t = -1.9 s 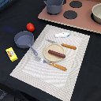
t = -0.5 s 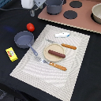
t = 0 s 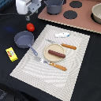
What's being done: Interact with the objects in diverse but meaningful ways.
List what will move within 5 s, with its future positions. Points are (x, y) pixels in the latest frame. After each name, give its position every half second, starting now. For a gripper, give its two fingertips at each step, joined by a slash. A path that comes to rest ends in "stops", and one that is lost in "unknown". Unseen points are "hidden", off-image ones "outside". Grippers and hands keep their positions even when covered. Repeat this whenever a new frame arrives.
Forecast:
red tomato: (31, 27) (31, 27) (31, 27) (31, 27) (31, 27) (31, 27) (32, 28) (35, 18) (39, 6) hidden hidden
gripper: (29, 18)/(36, 11) (24, 21)/(34, 17) (25, 22)/(35, 19) (25, 24)/(35, 20) (25, 27)/(36, 23) (26, 29)/(36, 26) (29, 29)/(35, 27) (31, 21)/(38, 19) (36, 7)/(43, 4) outside outside

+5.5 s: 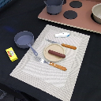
red tomato: hidden hidden (57, 0) (54, 3) (53, 3) (53, 3) (53, 3) hidden hidden hidden (53, 3)
gripper: outside outside outside outside outside outside (55, 1)/outside (56, 10)/(69, 6) (57, 15)/(69, 10) (59, 17)/(66, 10) (60, 22)/(62, 14)

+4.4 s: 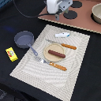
white and blue toy fish: (62, 35) (62, 35) (62, 35) (62, 35) (62, 35) (62, 35) (62, 35) (63, 35) (64, 34) (65, 32) (57, 32)
gripper: (59, 17)/(67, 10) (60, 20)/(63, 12) (61, 26)/(64, 18) (64, 31)/(66, 22) (62, 35)/(64, 26) (61, 37)/(63, 29) (61, 38)/(63, 31) (61, 37)/(62, 34) (64, 35)/(65, 32) (64, 31)/(65, 28) (55, 31)/(57, 28)

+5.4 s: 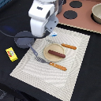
white and blue toy fish: (48, 33) (40, 41) (33, 49) (32, 59) (29, 68) (28, 72) stops
gripper: (46, 33)/(48, 30) (35, 40)/(39, 36) (30, 49)/(33, 45) (28, 60)/(32, 56) (26, 69)/(30, 65) (24, 74)/(31, 67) (27, 76)/(40, 64) (43, 68)/(54, 56) (53, 63)/(62, 51) (57, 59)/(65, 47) (57, 59)/(64, 48)

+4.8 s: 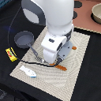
gripper: (57, 58)/(65, 47) (56, 59)/(63, 48) (57, 59)/(64, 48) (56, 59)/(63, 48) (56, 59)/(63, 48) (56, 59)/(63, 49) (57, 58)/(62, 49) (59, 55)/(61, 52) (62, 53)/(64, 51) (72, 41)/(73, 39) (75, 24)/(77, 22)

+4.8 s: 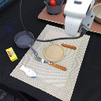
brown sausage: (72, 29) (65, 24) (59, 19) (54, 21) (50, 26) (50, 29) (50, 30) stops
gripper: (77, 29)/(78, 27) (71, 20)/(72, 18) (62, 19)/(63, 17) (57, 21)/(58, 19) (53, 26)/(53, 25) (52, 28)/(53, 26) (53, 28)/(56, 20) (49, 25)/(54, 18) (41, 26)/(50, 20) (33, 27)/(45, 23) (29, 32)/(41, 28)

